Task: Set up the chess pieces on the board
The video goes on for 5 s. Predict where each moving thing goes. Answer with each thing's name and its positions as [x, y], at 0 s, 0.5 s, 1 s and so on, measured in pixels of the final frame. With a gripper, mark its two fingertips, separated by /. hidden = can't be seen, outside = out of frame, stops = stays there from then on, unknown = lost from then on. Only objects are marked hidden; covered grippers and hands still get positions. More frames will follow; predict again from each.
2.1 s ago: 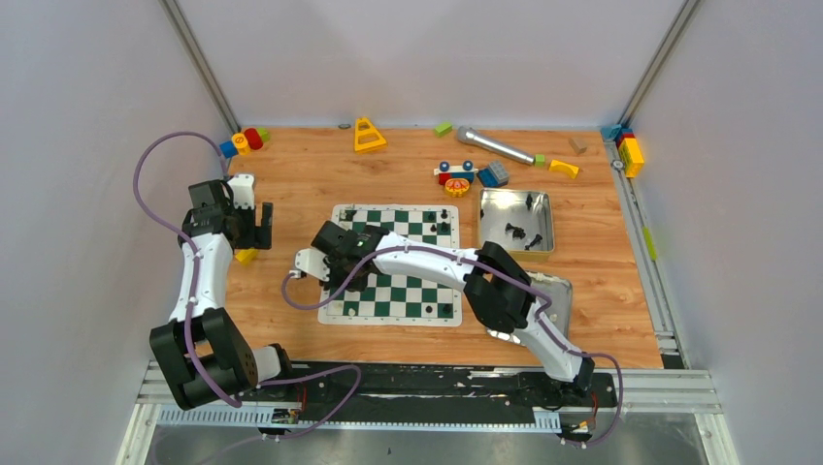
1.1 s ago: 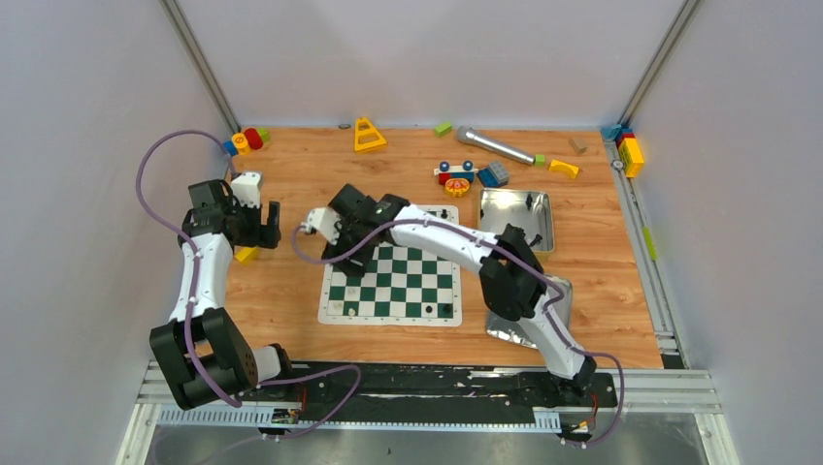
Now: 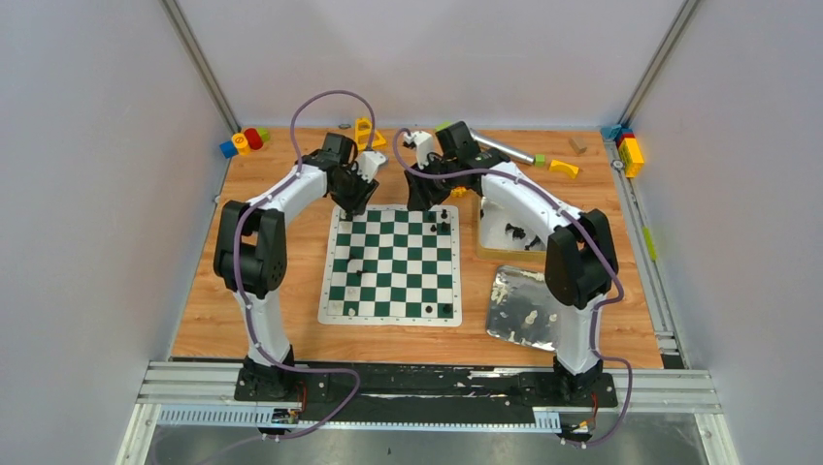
black chess piece: [350, 215] [350, 215] [350, 215] [350, 215] [366, 225] [390, 243] [400, 243] [404, 240] [404, 239] [424, 230] [442, 233]
robot's left gripper: [353, 204]/[363, 212] [348, 209]/[357, 218] [351, 214]/[358, 220] [354, 218]/[358, 222] [360, 219]/[363, 222] [389, 235]/[390, 239] [403, 242]/[404, 247] [404, 240]/[405, 245] [405, 239]/[406, 245] [392, 223]/[400, 254] [373, 222]/[387, 252]
robot's right gripper: [409, 209]/[417, 202] [416, 211]/[424, 205] [416, 212]/[424, 206] [418, 211]/[425, 205] [421, 210]/[428, 205] [420, 204]/[426, 202] [411, 224]/[415, 224] [406, 234]/[408, 235] [406, 235]/[406, 235] [420, 227]/[421, 227] [448, 231]/[449, 230]

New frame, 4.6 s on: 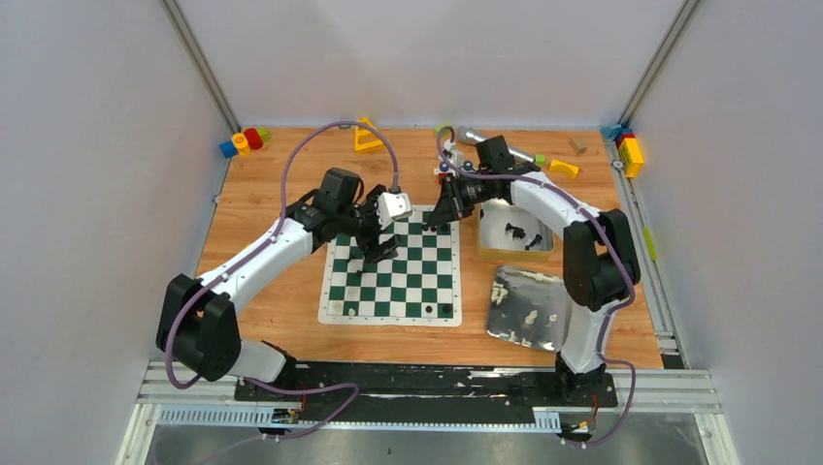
black chess piece: [431, 226] [446, 235] hidden hidden hidden hidden [445, 280] stops
robot's left gripper: [388, 222]/[398, 254] [370, 223]/[384, 252] [364, 224]/[379, 253] [362, 223]/[378, 252] [358, 222]/[375, 251] [354, 220]/[372, 248] [346, 216]/[365, 244] [335, 218]/[355, 243] [337, 247]/[347, 258] [346, 256]/[352, 264] [346, 251]/[354, 263]
robot's right gripper: [428, 224]/[429, 224] [449, 234]/[450, 233] [445, 264]/[446, 262] [444, 272]/[445, 270] [443, 277]/[444, 276] [443, 279]/[444, 277] [442, 285]/[447, 274] [439, 262]/[451, 242] [443, 250]/[455, 233] [443, 253]/[454, 237] [443, 255]/[455, 239]

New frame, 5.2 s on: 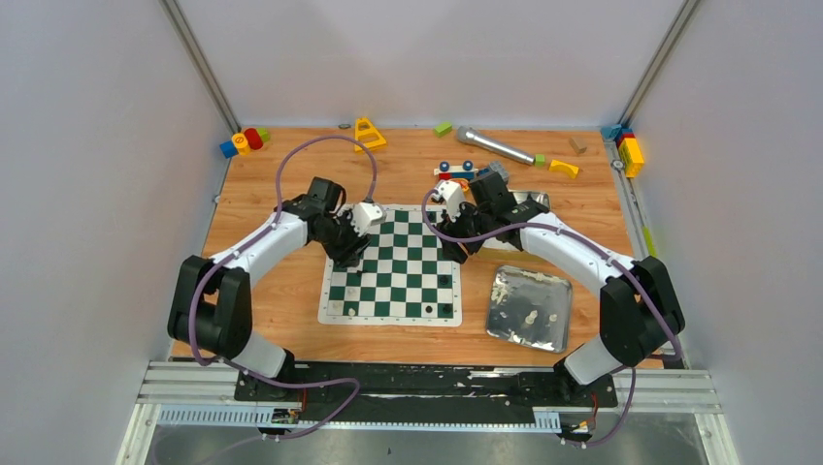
black chess pawn: [359, 271] [359, 271] [359, 271] hidden [393, 250] [397, 249] [397, 249] [431, 265] [454, 266] [463, 264] [469, 274]
robot's left gripper: [350, 251]/[358, 265] [357, 268]/[363, 280] [360, 270]/[362, 275] [369, 261]/[371, 264] [393, 249]/[394, 252] [398, 249]/[399, 252] [399, 250]/[400, 253] [393, 240]/[398, 256] [383, 240]/[390, 259] stops
robot's right gripper: [443, 256]/[455, 241] [444, 257]/[455, 241] [444, 259]/[455, 244] [437, 247]/[448, 236] [410, 241]/[415, 237] [401, 248]/[403, 246] [399, 245]/[400, 244] [405, 242]/[405, 242] [426, 245]/[430, 240] [443, 253]/[452, 245] [456, 266]/[465, 257]

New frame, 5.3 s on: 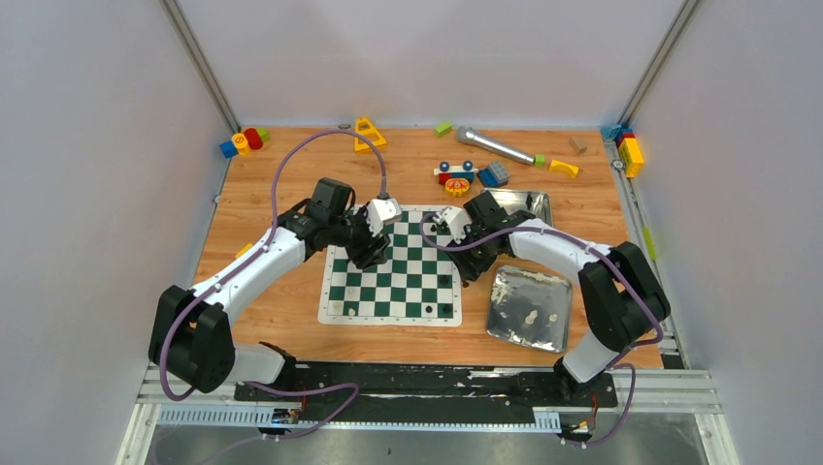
black chess pawn: [465, 283] [468, 283] hidden hidden hidden hidden hidden [436, 256] stops
robot's left gripper: [379, 242]/[387, 261] [378, 242]/[386, 261] [378, 242]/[386, 261] [378, 242]/[386, 262] [378, 242]/[386, 262] [378, 242]/[386, 262] [388, 243]/[394, 262] [420, 236]/[419, 256] [429, 243]/[428, 257] [432, 248]/[430, 257] [432, 252]/[432, 252]
robot's right gripper: [462, 278]/[471, 267] [459, 284]/[468, 273] [465, 287]/[473, 277] [470, 286]/[473, 282] [468, 287]/[474, 279] [470, 282]/[473, 279] [461, 272]/[463, 269] [435, 255]/[436, 251] stops

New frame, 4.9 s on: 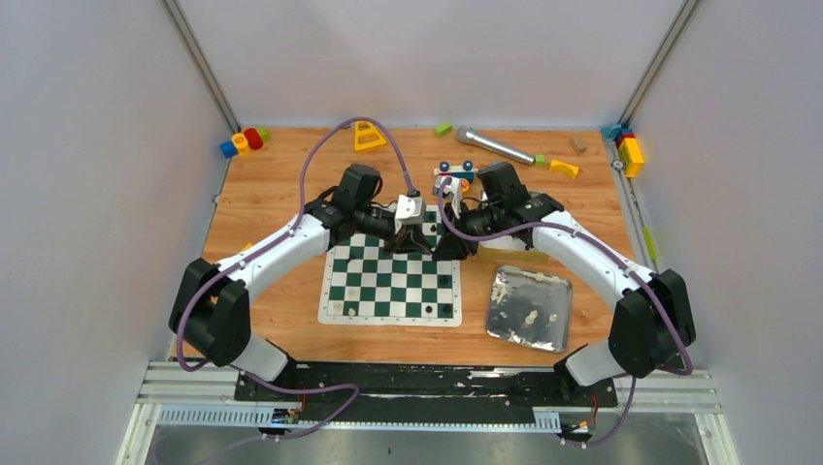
black chess pawn: [432, 256] [428, 254] hidden hidden hidden [428, 294] stops
robot's left gripper: [432, 251]/[432, 252] [427, 253]/[427, 253] [429, 256]/[429, 256] [433, 287]/[433, 287] [432, 294]/[432, 294] [431, 293]/[431, 294] [431, 284]/[432, 299] [415, 252]/[419, 275] [340, 239]/[352, 253] [346, 250]/[352, 256] [348, 254]/[353, 259]
robot's right gripper: [432, 258]/[433, 254] [439, 255]/[445, 241] [484, 236]/[496, 225] [493, 237]/[506, 227] [497, 237]/[511, 227] stops

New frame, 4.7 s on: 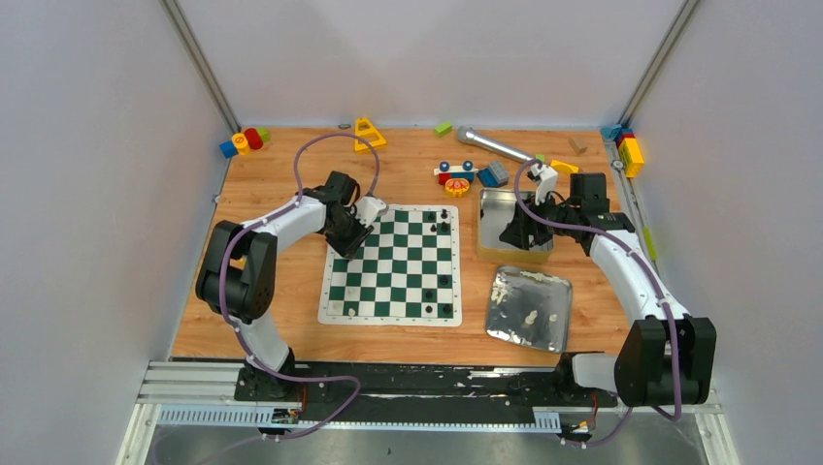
black chess pawn: [352, 257] [352, 257] [352, 257] [352, 257] hidden [407, 256] [410, 256] [410, 256] [410, 256] [412, 255] [418, 252]
robot's left gripper: [348, 252]/[353, 257] [347, 254]/[353, 261] [347, 256]/[352, 262] [350, 259]/[350, 259] [377, 249]/[377, 249] [409, 255]/[409, 255] [410, 255]/[410, 255] [410, 255]/[410, 255] [409, 256]/[409, 256] [408, 252]/[410, 261] [401, 244]/[406, 263]
robot's right gripper: [500, 237]/[513, 230] [500, 237]/[513, 230] [499, 238]/[512, 231] [498, 238]/[510, 231] [458, 239]/[465, 232] [422, 245]/[425, 241] [412, 253]/[414, 249] [410, 253]/[411, 251] [409, 255]/[410, 254] [410, 255]/[411, 253] [417, 254]/[418, 252]

